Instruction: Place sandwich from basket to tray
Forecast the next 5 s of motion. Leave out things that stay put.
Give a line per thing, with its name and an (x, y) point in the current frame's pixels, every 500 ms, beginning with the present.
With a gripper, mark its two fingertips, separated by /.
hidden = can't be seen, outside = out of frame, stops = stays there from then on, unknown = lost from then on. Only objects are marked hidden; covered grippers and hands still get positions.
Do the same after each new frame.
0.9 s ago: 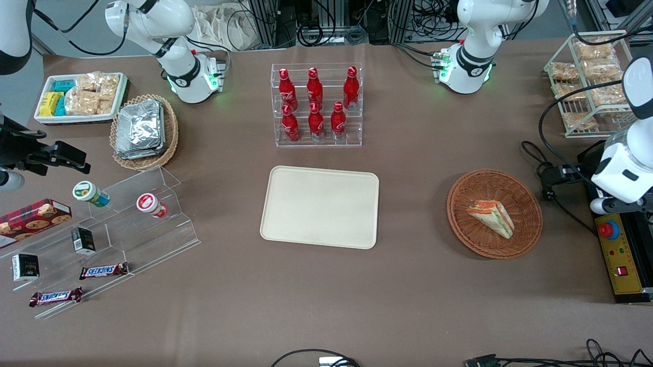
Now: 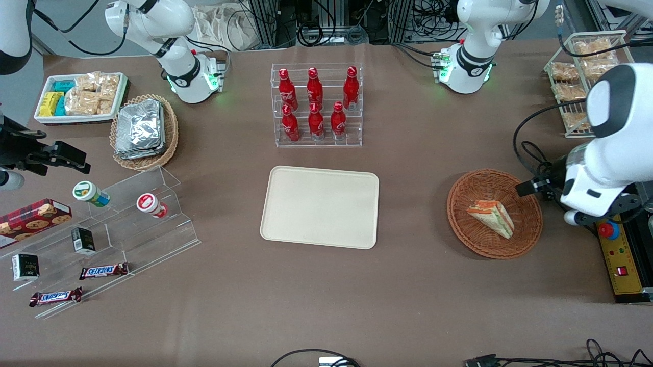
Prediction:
wrapped triangular sandwich: (492, 217) (492, 217) (492, 217) (492, 217) (492, 217) (493, 217) (502, 218) (460, 215) (418, 211) hidden hidden
gripper: (520, 191)/(554, 178) (507, 222)/(527, 197) (494, 233)/(509, 208) (492, 227)/(506, 203) (487, 227)/(501, 203) (488, 225)/(498, 209) (519, 224)/(524, 217) (527, 216)/(533, 213) (438, 206)/(444, 205) (369, 212)/(374, 212) (362, 214)/(366, 214)

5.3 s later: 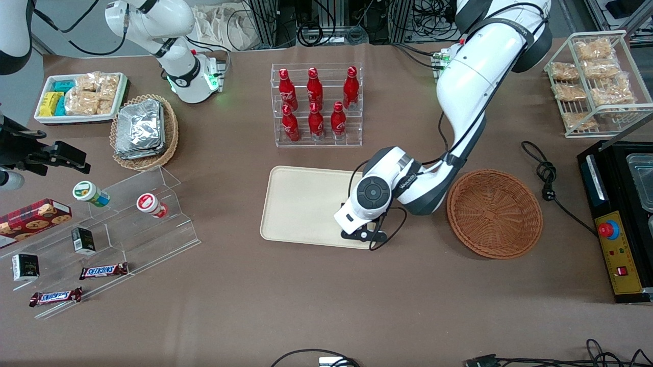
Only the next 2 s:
gripper: (358, 214)/(366, 215) (371, 214)/(400, 214) (418, 203)/(451, 202) (490, 194)/(526, 192) (543, 199)/(578, 193)

